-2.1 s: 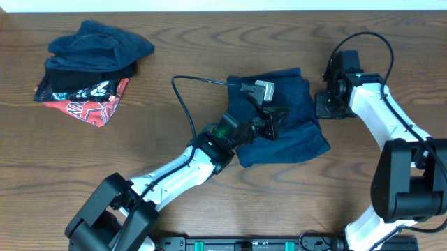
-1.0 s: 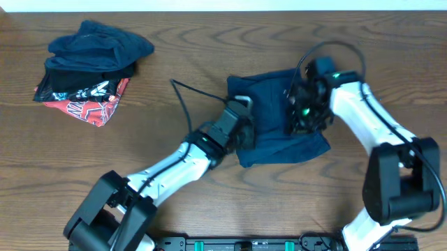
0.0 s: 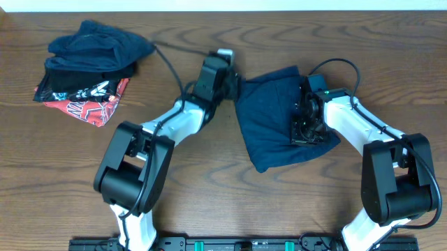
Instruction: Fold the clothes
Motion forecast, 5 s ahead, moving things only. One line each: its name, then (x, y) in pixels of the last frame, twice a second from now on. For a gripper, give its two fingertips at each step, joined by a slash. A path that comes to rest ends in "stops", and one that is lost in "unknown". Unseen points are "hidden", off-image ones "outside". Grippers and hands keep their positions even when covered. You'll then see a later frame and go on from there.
folded navy garment: (283, 119) (284, 121) (281, 119) (281, 120) (281, 121) (281, 121) (282, 122) (283, 123) (284, 124) (259, 115) (159, 70)
robot's left gripper: (228, 71)/(241, 73) (227, 93)/(239, 96) (224, 135)/(232, 137) (215, 117)/(245, 120) (231, 108)/(258, 110) (243, 105)/(268, 108) (225, 95)/(250, 94) (237, 100)/(262, 101) (267, 110)/(277, 112) (252, 99)/(253, 99) (125, 7)/(126, 7)
robot's right gripper: (300, 143)/(300, 143) (301, 143)/(301, 143) (311, 113)/(313, 113) (312, 113)/(318, 112) (311, 114)/(319, 113) (312, 114)/(319, 114) (312, 115)/(319, 114) (312, 116)/(319, 115) (313, 116)/(320, 116) (324, 106)/(331, 107) (345, 95)/(352, 96)

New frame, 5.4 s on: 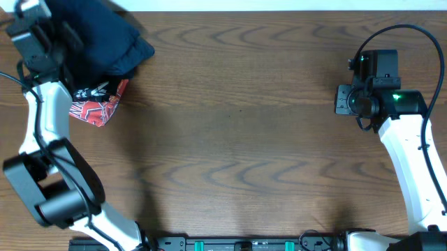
folded navy garment: (85, 38) (82, 48) (79, 49) stops
robot's left gripper: (62, 27)/(63, 26) (48, 67)/(71, 51) outside/(27, 41) (98, 59)/(135, 50) (130, 126)/(167, 125) (120, 126)/(160, 124) (106, 145)/(150, 144) stops
robot's right gripper: (345, 98)/(352, 99) (344, 98)/(353, 99) (336, 93)/(361, 95) (320, 79)/(356, 80) (314, 86)/(349, 84) (334, 95)/(375, 98) (340, 136)/(381, 142) (338, 154)/(379, 161) (336, 140)/(377, 142) (331, 137)/(371, 137) (327, 140)/(367, 138)

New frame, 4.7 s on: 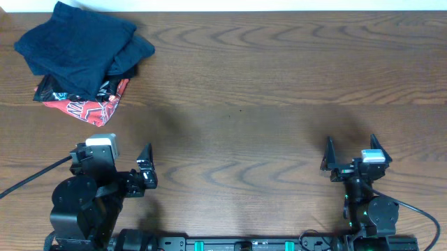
robot's left gripper: (106, 145)/(150, 145) (106, 145)/(150, 145) (106, 145)/(150, 145) (106, 145)/(150, 145) (106, 160)/(146, 155) (113, 154)/(150, 149) (112, 144)/(149, 138) stops

